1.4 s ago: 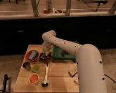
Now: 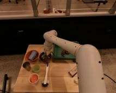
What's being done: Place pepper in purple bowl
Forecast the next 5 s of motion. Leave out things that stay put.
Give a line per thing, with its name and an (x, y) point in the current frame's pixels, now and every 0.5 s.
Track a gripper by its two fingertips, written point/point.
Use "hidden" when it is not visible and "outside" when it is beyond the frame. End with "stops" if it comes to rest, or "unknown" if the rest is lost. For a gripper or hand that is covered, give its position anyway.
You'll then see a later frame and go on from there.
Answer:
robot gripper: (45, 54)/(47, 55) (44, 53)/(49, 56) (42, 52)/(50, 57) (41, 52)/(50, 57) (41, 52)/(50, 57) (41, 51)/(50, 57) (41, 51)/(50, 56) stops

